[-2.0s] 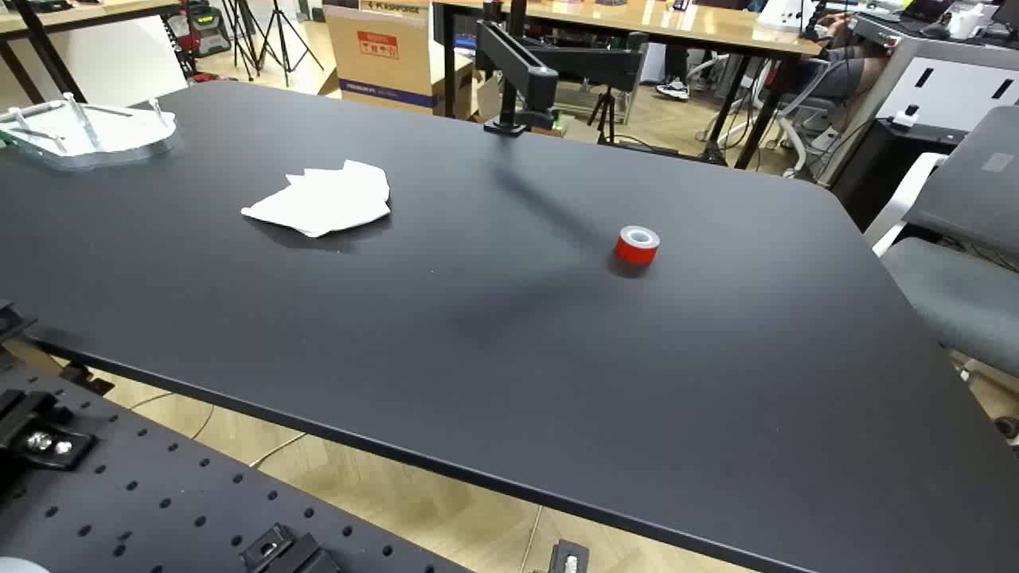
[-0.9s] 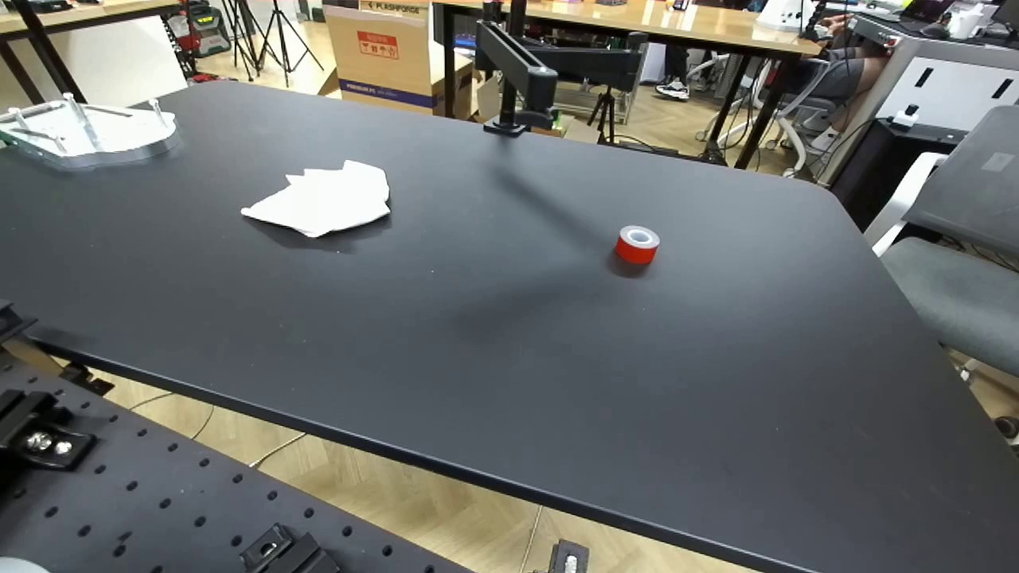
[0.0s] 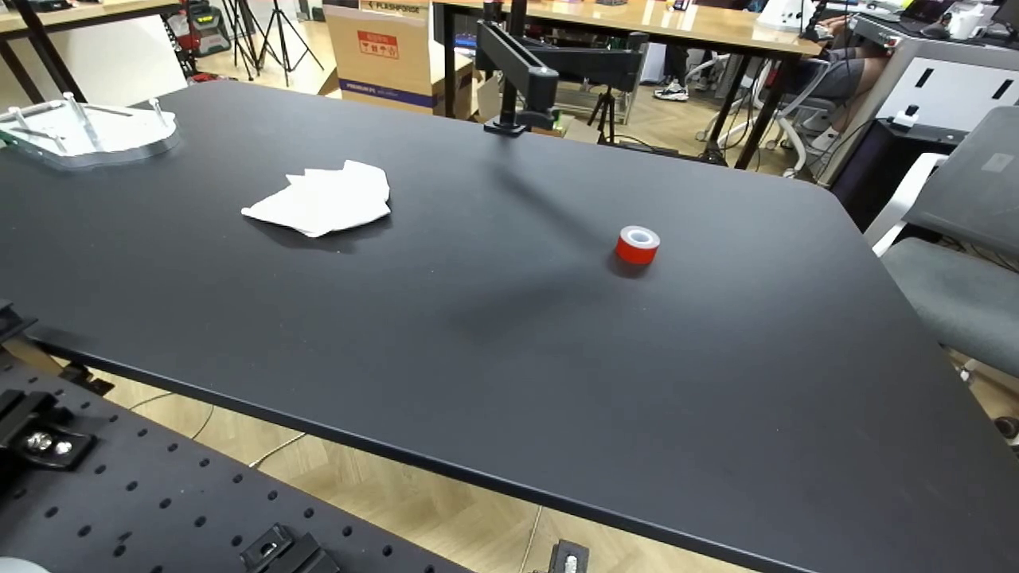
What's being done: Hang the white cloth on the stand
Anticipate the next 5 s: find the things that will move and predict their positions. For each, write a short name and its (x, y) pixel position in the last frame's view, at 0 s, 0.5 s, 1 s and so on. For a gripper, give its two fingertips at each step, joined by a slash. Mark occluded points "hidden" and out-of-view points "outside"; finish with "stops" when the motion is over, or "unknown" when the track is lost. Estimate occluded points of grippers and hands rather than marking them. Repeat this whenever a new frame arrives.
white cloth with leaf print: (323, 199) (323, 199) (323, 199) (323, 199) (323, 199) (323, 199) (323, 200) (325, 201) (330, 194) (338, 168) (358, 132)
gripper: outside outside (363, 50)/(302, 35) (347, 122)/(298, 100) (349, 148)/(301, 128) (367, 179)/(319, 160) (346, 196)/(299, 180) (349, 209)/(325, 200) (343, 208)/(342, 207) (349, 155)/(347, 154) (366, 31)/(365, 31)

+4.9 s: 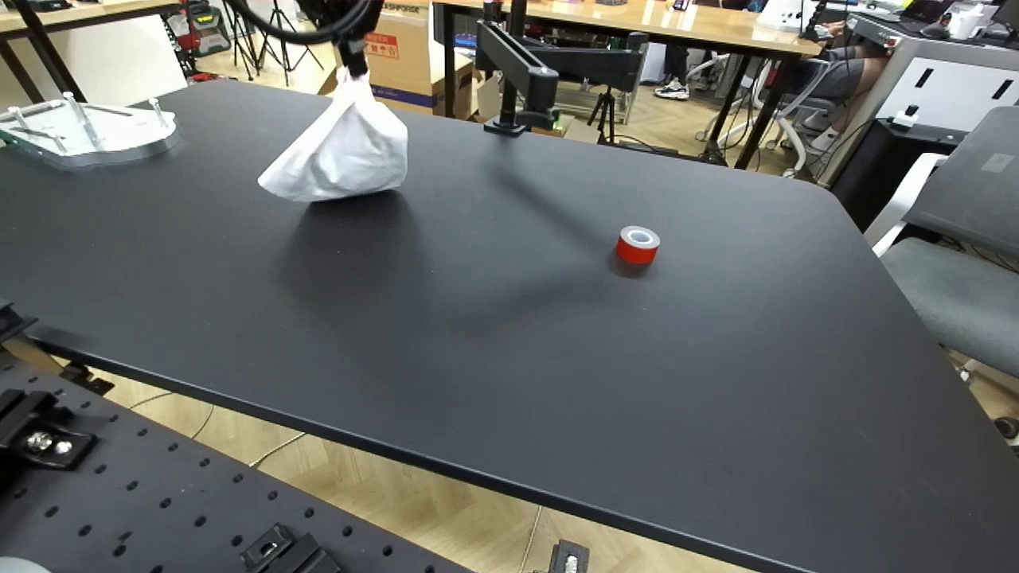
white cloth with leaf print: (344, 150) (397, 85) (462, 62) (488, 77) (500, 96) (512, 104) (527, 119) (526, 136) (531, 131) (550, 141) (565, 150)
gripper: (359, 72)/(357, 71) outside outside outside outside outside (645, 12)/(643, 11) (637, 43)/(636, 42) outside (658, 37)/(656, 36) (648, 70)/(636, 60)

